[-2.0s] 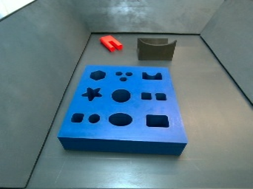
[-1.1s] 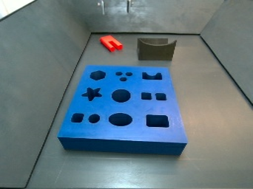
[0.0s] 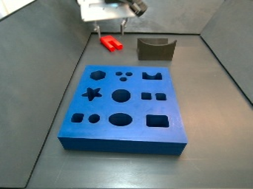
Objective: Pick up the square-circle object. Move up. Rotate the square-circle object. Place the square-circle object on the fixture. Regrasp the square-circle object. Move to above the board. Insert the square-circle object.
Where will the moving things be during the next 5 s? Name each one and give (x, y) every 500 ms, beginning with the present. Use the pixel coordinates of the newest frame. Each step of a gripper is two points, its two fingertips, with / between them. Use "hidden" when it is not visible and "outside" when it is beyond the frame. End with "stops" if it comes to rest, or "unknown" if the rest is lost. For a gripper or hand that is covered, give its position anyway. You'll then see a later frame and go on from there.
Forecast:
red two-pronged square-circle peg: (111, 43) (111, 43) (111, 43) (112, 41) (111, 39) (111, 32) (115, 24) (112, 21) (110, 18) (108, 18) (105, 18)
gripper: (122, 34)/(102, 37) (119, 41)/(100, 44) (114, 41)/(106, 42) (114, 40)/(106, 41) (113, 38)/(105, 39) (113, 28)/(105, 30) (118, 22)/(108, 24) (118, 16)/(108, 17) (118, 17)/(108, 17) (117, 17)/(109, 16) (116, 18)/(110, 16)

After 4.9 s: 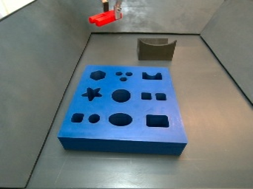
red two-pronged square-circle peg: (106, 18) (104, 17) (104, 16) (104, 15) (106, 14) (108, 13) (111, 13) (111, 14) (112, 23) (112, 36) (113, 43)
gripper: (117, 18)/(110, 16) (115, 18)/(111, 15) (113, 18)/(113, 15) (112, 19)/(114, 15) (110, 18)/(116, 15) (109, 18)/(117, 15) (108, 18)/(118, 16) (108, 17)/(118, 16) (108, 27)/(118, 26) (108, 40)/(118, 39) (104, 48)/(124, 46)

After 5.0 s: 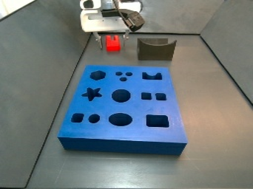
gripper: (104, 48)/(124, 46) (103, 37)/(124, 35) (102, 22)/(125, 20) (102, 24)/(123, 20) (103, 26)/(121, 19) (106, 27)/(118, 19) (110, 27)/(115, 18) (114, 27)/(111, 19) (118, 26)/(107, 19) (121, 25)/(104, 20) (123, 23)/(102, 22)

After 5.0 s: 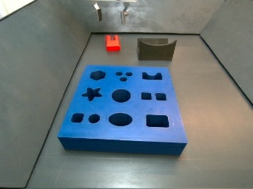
red two-pronged square-circle peg: (113, 43) (113, 43) (113, 43) (113, 43) (113, 42) (112, 33) (112, 22) (111, 5) (114, 3) (122, 4) (134, 7)
gripper: (123, 23)/(102, 22) (124, 22)/(101, 23) (123, 30)/(101, 31) (123, 43)/(103, 43) (118, 48)/(109, 48) (118, 37)/(108, 38) (118, 26)/(108, 27) (118, 10)/(107, 11) (119, 4)/(107, 4) (130, 10)/(118, 10) (141, 12)/(129, 12)

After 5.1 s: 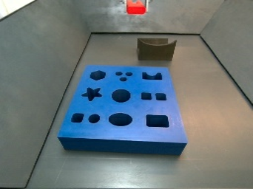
red two-pronged square-circle peg: (136, 8) (146, 2) (156, 4) (159, 6) (156, 25) (156, 39) (156, 43) stops
gripper: (143, 12)/(131, 12) (154, 6)/(142, 7) (165, 5)/(153, 6) (168, 5)/(155, 6) (165, 26)/(153, 26) (164, 43)/(153, 43) (168, 43)/(148, 43) (174, 29)/(149, 29) (178, 11)/(151, 12) (182, 1)/(152, 0) (182, 2)/outside

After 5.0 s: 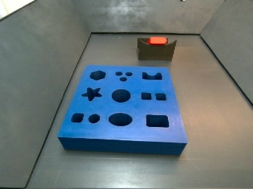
red two-pronged square-circle peg: (157, 44) (157, 44) (157, 44) (157, 44) (157, 44) (157, 44) (157, 44) (157, 44) (157, 36) (158, 22) (159, 8)
gripper: (182, 2)/outside (180, 1)/outside outside outside outside outside (171, 17)/(146, 17) (168, 34)/(144, 34) (162, 43)/(149, 43) (163, 30)/(152, 29) (165, 10)/(153, 9)

